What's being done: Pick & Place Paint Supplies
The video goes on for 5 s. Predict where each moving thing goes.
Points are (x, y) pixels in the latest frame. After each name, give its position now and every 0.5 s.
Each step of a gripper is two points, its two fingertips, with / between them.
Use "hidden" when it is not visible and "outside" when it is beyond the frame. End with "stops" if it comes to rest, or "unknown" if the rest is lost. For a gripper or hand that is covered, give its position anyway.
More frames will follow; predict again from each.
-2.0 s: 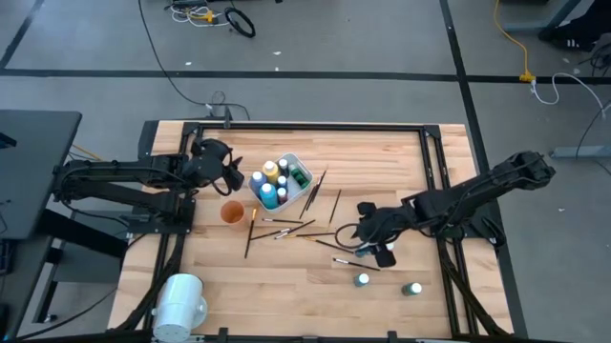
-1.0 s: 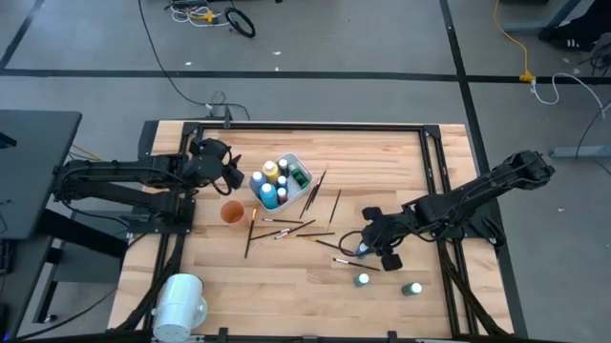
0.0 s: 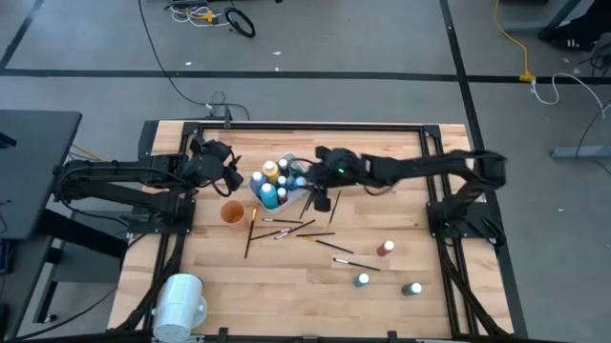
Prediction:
blue paint bottle: (297, 183) (293, 175) (292, 175) (287, 175) (282, 175) stops
robot's right gripper: (299, 186)/(299, 178) (294, 178)/(294, 171) (296, 178)/(296, 170) (289, 179)/(290, 171) (282, 175)/(283, 164) (285, 178)/(286, 167) (315, 204)/(314, 192) (355, 230)/(351, 218) (376, 251)/(369, 241) (382, 256)/(375, 247) (380, 253)/(374, 243)

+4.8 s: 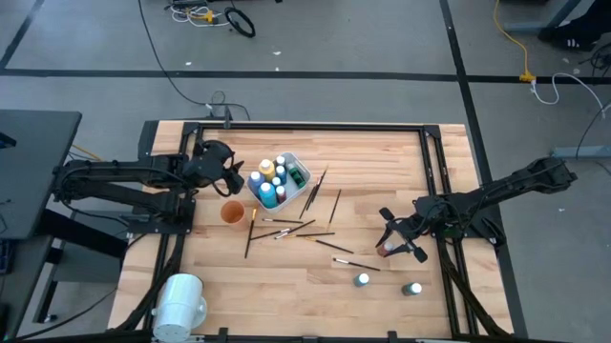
red paint bottle: (385, 248) (381, 224) (378, 199) (372, 177) (329, 172) (296, 176) (289, 179) stops
robot's left gripper: (235, 153)/(244, 161) (235, 153)/(244, 161) (235, 153)/(244, 161) (235, 151)/(244, 160) (240, 147)/(248, 157) (241, 149)/(249, 159) (241, 150)/(248, 160) (258, 162)/(263, 174) stops
robot's right gripper: (383, 257)/(376, 248) (377, 249)/(371, 239) (371, 240)/(369, 233) (378, 165)/(381, 161) (326, 162)/(329, 157) (285, 164)/(289, 158) (283, 170)/(287, 165) (283, 168)/(287, 162) (279, 167)/(283, 160) (286, 188)/(286, 180) (294, 196)/(293, 188)

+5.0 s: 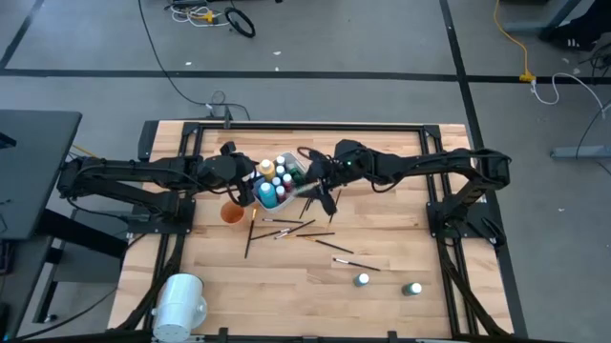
teal paint bottle: (361, 280) (361, 280) (361, 280) (361, 280) (361, 280) (354, 276) (336, 258) (317, 227) (299, 195) (291, 184) (290, 186)
robot's right gripper: (294, 196)/(293, 188) (331, 228)/(322, 218) (363, 272)/(350, 265) (375, 287)/(361, 280) (366, 291)/(354, 283) (360, 287)/(354, 283) (325, 251)/(322, 243) (294, 185)/(297, 178) (284, 180)/(287, 173) (285, 185)/(288, 179) (283, 188)/(286, 180)

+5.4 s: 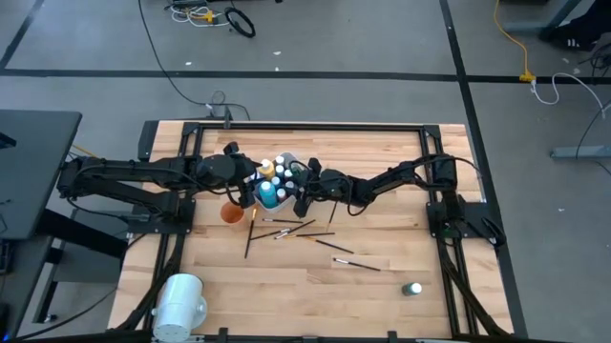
robot's right gripper: (281, 187)/(284, 179) (291, 194)/(291, 185) (325, 219)/(322, 209) (388, 274)/(377, 269) (412, 288)/(401, 285) (428, 298)/(417, 296) (425, 297)/(415, 295) (420, 295)/(410, 292) stops

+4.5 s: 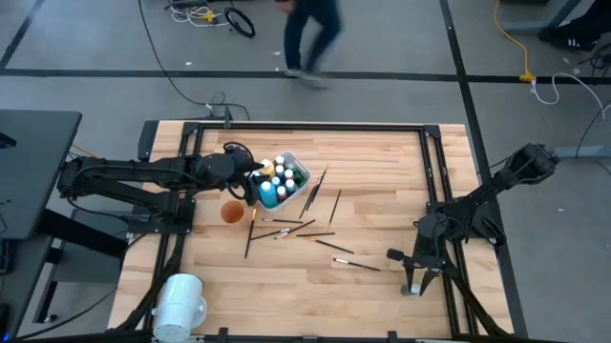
dark green paint bottle: (411, 289) (411, 289) (411, 289) (411, 289) (411, 289) (410, 289) (407, 288) (395, 284) (365, 213) (330, 184) (295, 165)
robot's right gripper: (419, 296)/(409, 293) (419, 296)/(409, 293) (398, 287)/(389, 281) (400, 288)/(387, 279) (418, 300)/(401, 292) (421, 304)/(406, 297) (413, 301)/(402, 295) (399, 295)/(393, 289) (362, 210)/(364, 202) (319, 170)/(323, 164) (282, 155)/(286, 149)

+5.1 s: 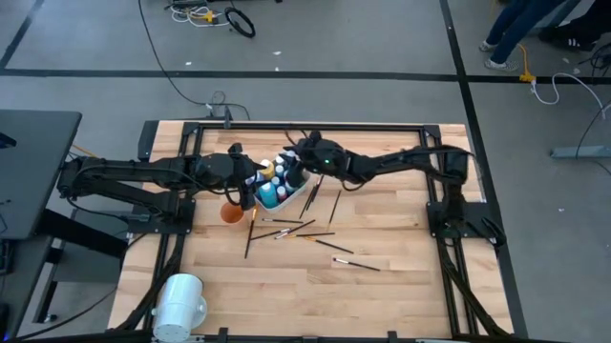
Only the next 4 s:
robot's right gripper: (280, 155)/(283, 149) (276, 159)/(279, 154) (276, 161)/(281, 152) (275, 160)/(279, 149) (297, 176)/(299, 165) (320, 219)/(320, 207) (334, 247)/(332, 236) (336, 264)/(334, 252) (335, 263)/(334, 252)

